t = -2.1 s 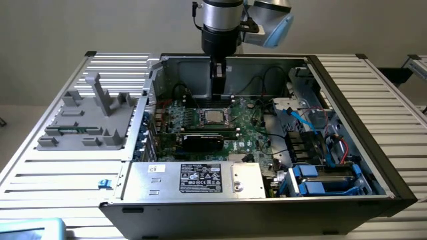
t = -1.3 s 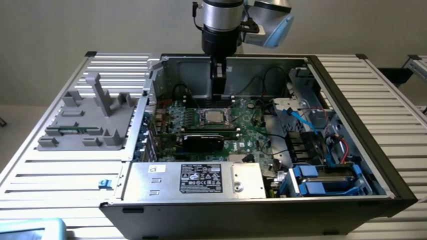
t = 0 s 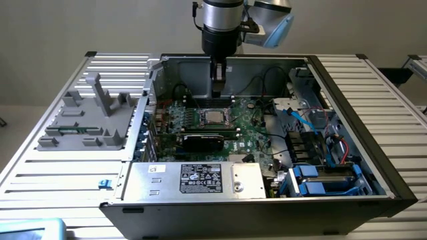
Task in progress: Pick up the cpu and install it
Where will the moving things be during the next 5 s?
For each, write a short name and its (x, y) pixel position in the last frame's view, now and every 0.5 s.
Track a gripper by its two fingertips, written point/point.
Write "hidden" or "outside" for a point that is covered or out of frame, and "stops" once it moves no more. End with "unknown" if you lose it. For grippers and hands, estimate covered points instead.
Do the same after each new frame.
gripper: (216, 98)/(216, 90) (216, 95)/(216, 94) (216, 94)/(216, 94) (220, 94)/(220, 94) (228, 94)/(228, 94) (235, 94)/(235, 94) (240, 95)/(240, 94) (244, 96)/(244, 96) (248, 98)/(248, 98) (254, 100)/(254, 100) (254, 103)/(254, 103)

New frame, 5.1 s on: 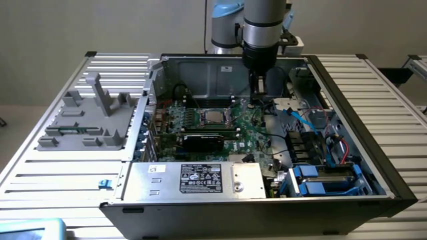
metal CPU socket lever: (234, 119) (234, 119) (233, 119) (231, 117) (229, 115) (227, 113) (224, 114) (219, 116) (217, 117) (215, 119) (214, 120)
gripper: (254, 103)/(254, 103) (254, 106)/(254, 106) (253, 106)/(253, 106) (250, 106)/(250, 106) (244, 105)/(244, 105) (238, 104)/(238, 103) (229, 103)/(229, 103) (222, 103)/(222, 103) (214, 104)/(214, 103) (209, 106)/(209, 106) (207, 109)/(207, 109)

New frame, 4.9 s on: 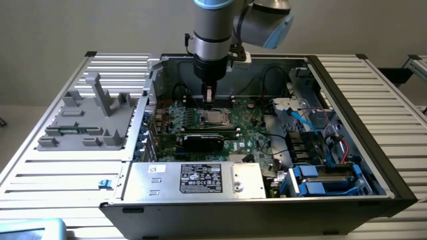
gripper: (207, 109)/(207, 108) (206, 111)/(206, 111) (205, 114)/(205, 114) (204, 116)/(204, 115) (203, 116)/(203, 116) (203, 116)/(203, 116) (203, 116)/(203, 116) stops

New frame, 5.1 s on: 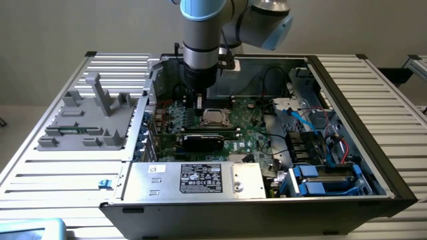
gripper: (199, 114)/(199, 114) (197, 108)/(197, 108) (195, 102)/(195, 102) (194, 96)/(194, 96) (193, 89)/(193, 89) (192, 82)/(192, 81) (190, 76)/(190, 76) stops

